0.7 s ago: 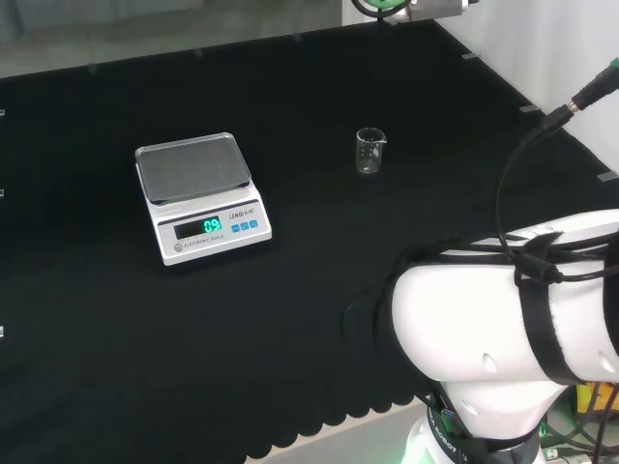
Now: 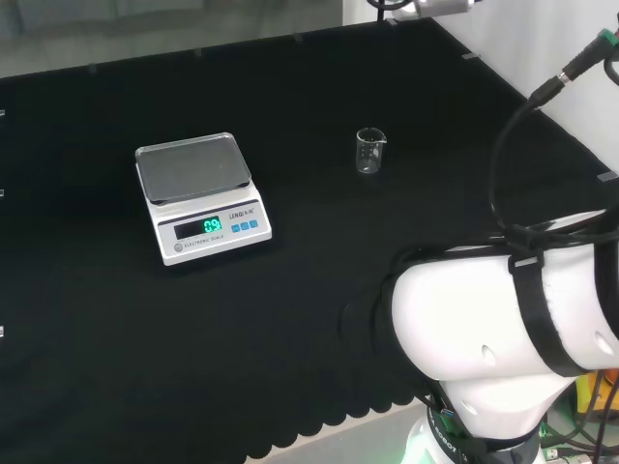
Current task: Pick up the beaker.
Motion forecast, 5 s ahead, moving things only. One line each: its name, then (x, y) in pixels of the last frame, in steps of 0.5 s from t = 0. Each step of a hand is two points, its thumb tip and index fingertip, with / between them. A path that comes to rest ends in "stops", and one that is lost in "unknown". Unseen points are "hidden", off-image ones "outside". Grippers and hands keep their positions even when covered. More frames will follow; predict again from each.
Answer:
white robot hand with black fingertips: outside outside outside outside (333, 31)/(401, 12) (332, 54)/(399, 33) (337, 74)/(403, 51) (339, 93)/(404, 70) (341, 111)/(404, 87) (340, 126)/(401, 101) (336, 135)/(397, 111)

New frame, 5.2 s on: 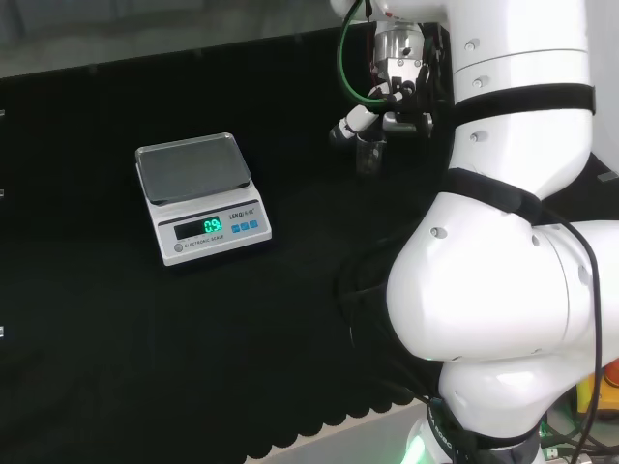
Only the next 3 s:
white robot hand with black fingertips: (335, 139)/(395, 115) (342, 152)/(389, 127) (350, 157)/(385, 133) (354, 161)/(381, 138) (356, 161)/(378, 141) (355, 161)/(376, 142) (352, 153)/(373, 133)

